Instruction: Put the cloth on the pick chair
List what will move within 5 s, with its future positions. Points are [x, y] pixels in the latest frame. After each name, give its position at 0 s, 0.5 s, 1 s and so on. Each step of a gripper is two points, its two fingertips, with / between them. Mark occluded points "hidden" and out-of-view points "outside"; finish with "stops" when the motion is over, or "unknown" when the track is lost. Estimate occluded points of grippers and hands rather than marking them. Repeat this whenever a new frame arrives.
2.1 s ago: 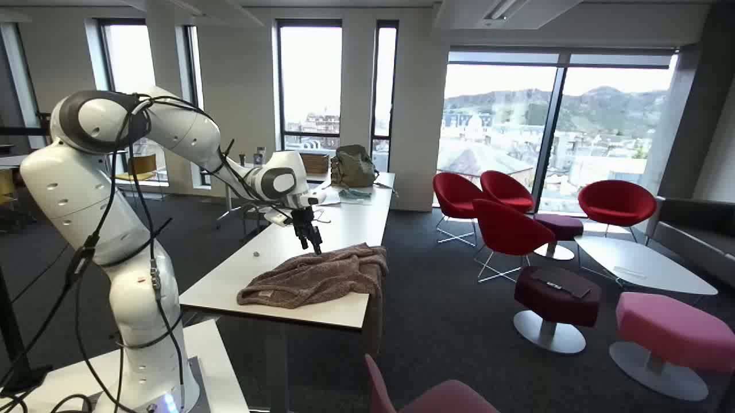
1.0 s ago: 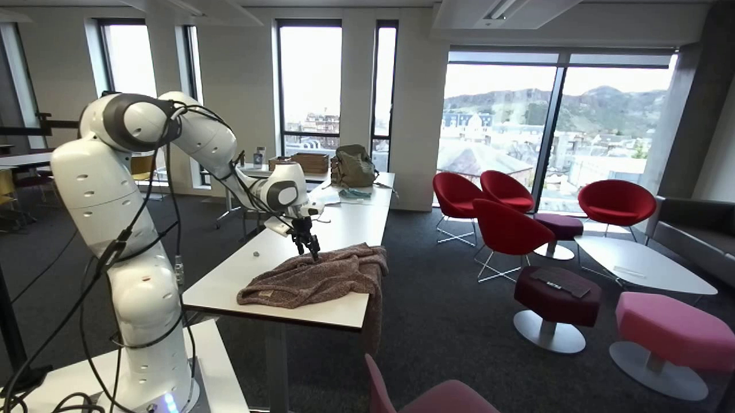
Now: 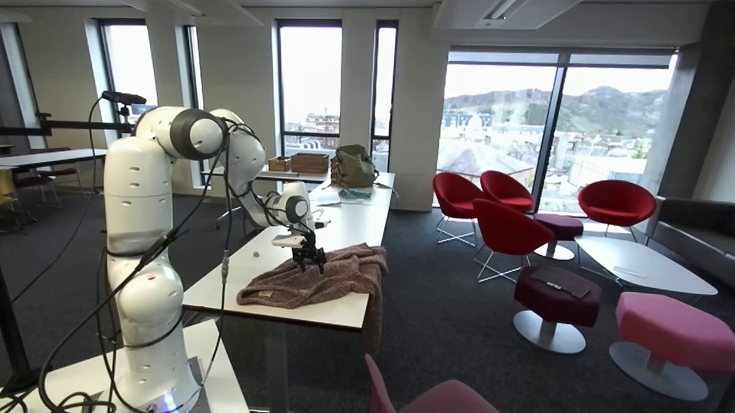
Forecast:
gripper: [322, 274]/[305, 272] [316, 278]/[298, 277] [304, 283]/[285, 283] [311, 282]/[292, 284] [313, 293]/[294, 294] [312, 299]/[297, 300] [303, 301]/[300, 301] [308, 295]/[307, 295] [323, 268]/[322, 268] [323, 250]/[323, 250] [312, 250]/[311, 250]

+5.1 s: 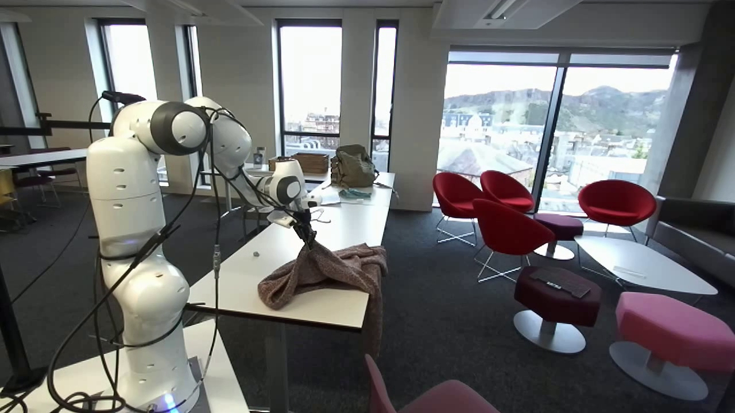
brown knitted sweater: [333, 280] [333, 280] [340, 277] [352, 281] [367, 284] [385, 281] [383, 285] [385, 297] [402, 308] [407, 302] [415, 305]
gripper: [311, 250]/[310, 249] [307, 249]/[306, 248] [324, 240]/[324, 240] [357, 217]/[356, 217] [376, 204]/[376, 203] [387, 174]/[386, 174] [387, 172]/[387, 172] [401, 195]/[401, 194] [417, 210]/[416, 210] [423, 197]/[423, 197] [436, 182]/[436, 182]

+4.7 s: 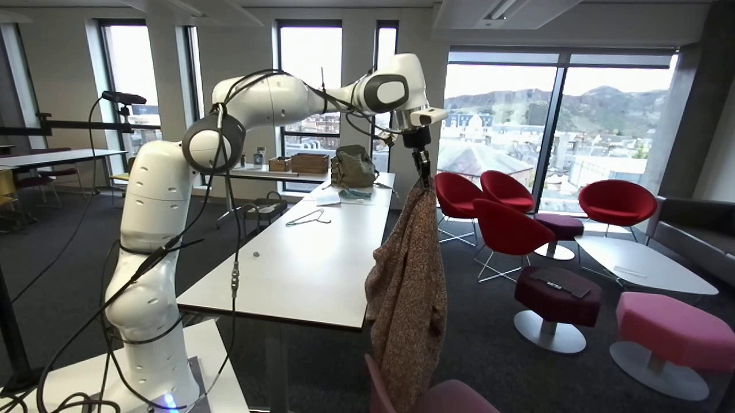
brown knitted sweater: [409, 299] [417, 307] [426, 319] [432, 350] [430, 361] [421, 368] [412, 375] [402, 380] [388, 384] [376, 389] [367, 395]
gripper: [428, 188]/[428, 187] [437, 186]/[437, 186] [440, 199]/[440, 198] [450, 265]/[450, 264] [449, 280]/[449, 279] [431, 293]/[431, 292] [414, 313]/[414, 311] [390, 318]/[390, 317] [352, 327]/[352, 326] [300, 359]/[301, 357] [283, 382]/[284, 381]

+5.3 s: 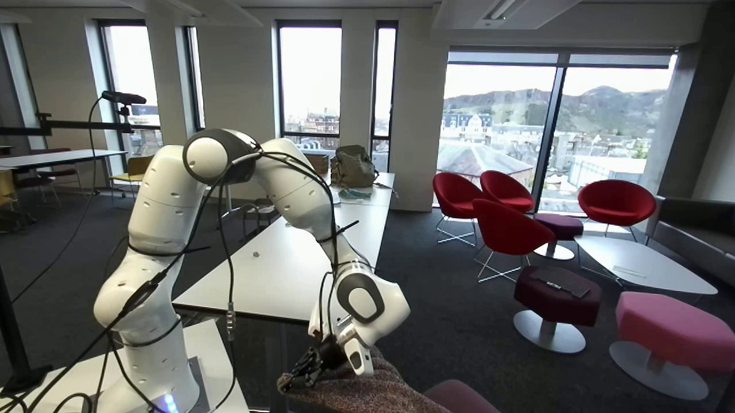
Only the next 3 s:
brown knitted sweater: [362, 398] [363, 400] [364, 401] [365, 402] [366, 403] [382, 405] [382, 405]
gripper: [281, 391]/[281, 390] [283, 391]/[284, 390] [284, 396]/[290, 382] [289, 400]/[299, 375] [300, 393]/[309, 368] [337, 326]/[340, 304] [378, 258]/[373, 243]

